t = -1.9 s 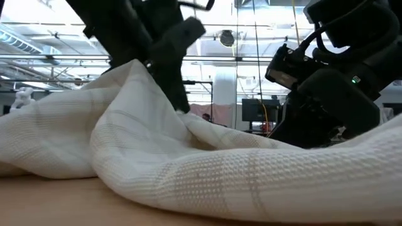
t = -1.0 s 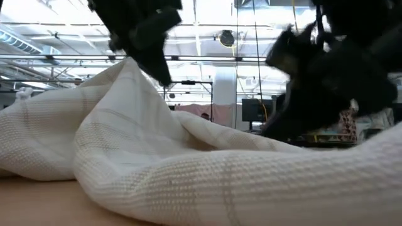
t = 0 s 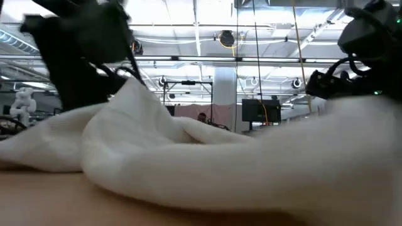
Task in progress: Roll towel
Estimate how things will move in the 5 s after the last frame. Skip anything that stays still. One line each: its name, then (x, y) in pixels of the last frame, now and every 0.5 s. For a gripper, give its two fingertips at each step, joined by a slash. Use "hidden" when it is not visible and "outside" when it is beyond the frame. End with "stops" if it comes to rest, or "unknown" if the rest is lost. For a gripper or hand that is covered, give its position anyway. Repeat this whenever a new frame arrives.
white plaid towel: (219, 157) (173, 151) (173, 151) (182, 153) (192, 156) (192, 156) (192, 156) (192, 156) (193, 156) (193, 156) (199, 159)
robot's left gripper: (103, 153)/(103, 153) (150, 130)/(150, 130) (162, 100)/(162, 100) (95, 145)/(95, 145) (125, 112)/(125, 112) (197, 78)/(198, 77) (176, 148)/(177, 148) (158, 124)/(159, 125) (180, 107)/(182, 107) (161, 124)/(164, 127) (125, 122)/(125, 123)
robot's right gripper: (305, 163)/(307, 161) (324, 157)/(328, 162) (268, 122)/(272, 122) (289, 162)/(290, 160) (309, 159)/(307, 160) (257, 96)/(255, 99) (284, 117)/(277, 120) (306, 146)/(298, 144) (253, 123)/(254, 119) (273, 155)/(273, 154) (304, 171)/(304, 171)

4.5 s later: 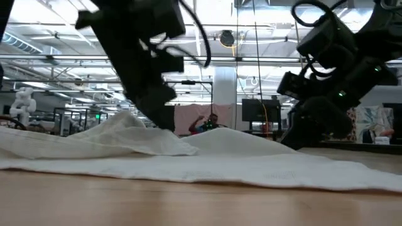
white plaid towel: (193, 156) (199, 159) (205, 161) (208, 162) (209, 162) (205, 161) (202, 161) (202, 161) (201, 161) (199, 160) (171, 144)
robot's left gripper: (161, 124)/(164, 127) (125, 122)/(125, 123) (123, 81)/(124, 81) (180, 96)/(191, 92) (169, 145)/(180, 152) (171, 132)/(172, 133) (172, 132)/(177, 134) (190, 128)/(200, 131) (188, 144)/(194, 146) (187, 129)/(187, 129) (154, 33)/(154, 33)
robot's right gripper: (273, 155)/(273, 154) (304, 171)/(304, 171) (319, 171)/(318, 171) (307, 135)/(307, 135) (315, 136)/(311, 137) (334, 114)/(320, 118) (331, 158)/(317, 159) (329, 167)/(316, 167) (330, 168)/(317, 168) (332, 171)/(319, 170) (339, 150)/(320, 151)

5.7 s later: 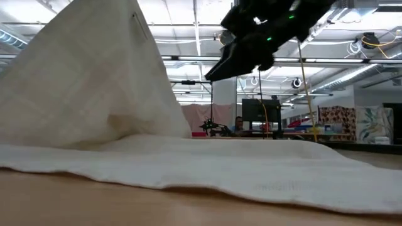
white plaid towel: (150, 133) (150, 132) (165, 134) (192, 136) (202, 142) (203, 142) (203, 143) (203, 142) (219, 138) (231, 131) (233, 126)
robot's left gripper: outside outside outside outside outside outside outside (118, 0)/(119, 0) (129, 5)/(129, 5) (146, 24)/(146, 24) (172, 14)/(172, 14)
robot's right gripper: (208, 79)/(205, 79) (231, 141)/(228, 141) (268, 161)/(269, 160) (315, 156)/(317, 154) (329, 146)/(330, 147) (264, 96)/(265, 96) (245, 124)/(241, 123) (252, 137)/(248, 140) (245, 102)/(245, 102) (255, 18)/(255, 18) (259, 48)/(259, 48)

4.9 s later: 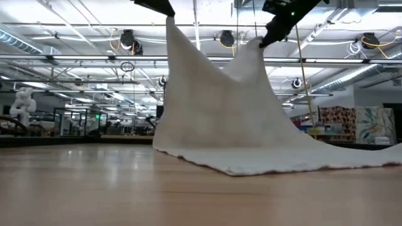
white plaid towel: (232, 126) (236, 127) (254, 133) (275, 148) (260, 141) (236, 129) (218, 119) (224, 120) (229, 121) (233, 121) (231, 117)
robot's left gripper: (172, 13)/(172, 13) (179, 22)/(179, 22) (193, 63)/(193, 63) (195, 142)/(196, 142) (116, 139)/(116, 139) (131, 71)/(131, 71) (132, 50)/(132, 50) (130, 51)/(130, 51) (127, 50)/(127, 51) (119, 56)/(119, 56) (123, 49)/(123, 49)
robot's right gripper: (259, 45)/(259, 45) (276, 61)/(276, 61) (303, 71)/(303, 72) (314, 90)/(314, 90) (300, 104)/(300, 105) (273, 56)/(273, 55) (288, 29)/(288, 30) (314, 30)/(314, 30) (349, 50)/(349, 50) (370, 79)/(370, 80) (370, 86)/(370, 86)

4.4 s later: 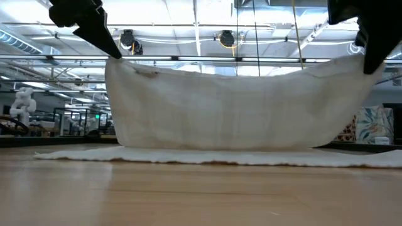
white plaid towel: (234, 122) (232, 118) (229, 114) (228, 116) (227, 120) (224, 129) (211, 147) (204, 155) stops
robot's left gripper: (119, 56)/(119, 56) (121, 52)/(121, 52) (127, 34)/(127, 34) (116, 34)/(116, 34) (96, 66)/(96, 66) (87, 77)/(87, 77) (81, 80)/(77, 80) (74, 90)/(67, 89) (63, 138)/(62, 138) (101, 113)/(100, 113) (82, 158)/(81, 159)
robot's right gripper: (369, 73)/(368, 73) (371, 86)/(370, 86) (370, 86)/(369, 86) (367, 84)/(367, 85) (374, 75)/(373, 76) (386, 61)/(382, 68) (401, 49)/(386, 68) outside/(388, 78) (293, 96)/(293, 97) (230, 110)/(230, 110) (252, 165)/(252, 165)

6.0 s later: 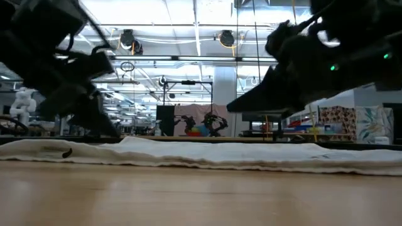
white plaid towel: (202, 157) (202, 157) (203, 157) (203, 157) (205, 157) (215, 160) (229, 164) (232, 164) (223, 161) (215, 163) (214, 168)
robot's left gripper: (121, 134)/(121, 134) (143, 135)/(143, 136) (150, 129)/(150, 129) (134, 148)/(135, 149) (150, 131)/(150, 131) (119, 153)/(120, 154) (143, 132)/(144, 132) (127, 127)/(127, 126) (116, 155)/(116, 155) (114, 151)/(115, 151) (105, 139)/(105, 139)
robot's right gripper: (226, 110)/(226, 110) (229, 159)/(229, 158) (220, 125)/(221, 125) (223, 133)/(224, 133) (279, 146)/(279, 146) (289, 167)/(289, 167) (272, 142)/(272, 142) (296, 141)/(296, 141) (283, 171)/(283, 171) (246, 146)/(246, 147) (276, 128)/(276, 128)

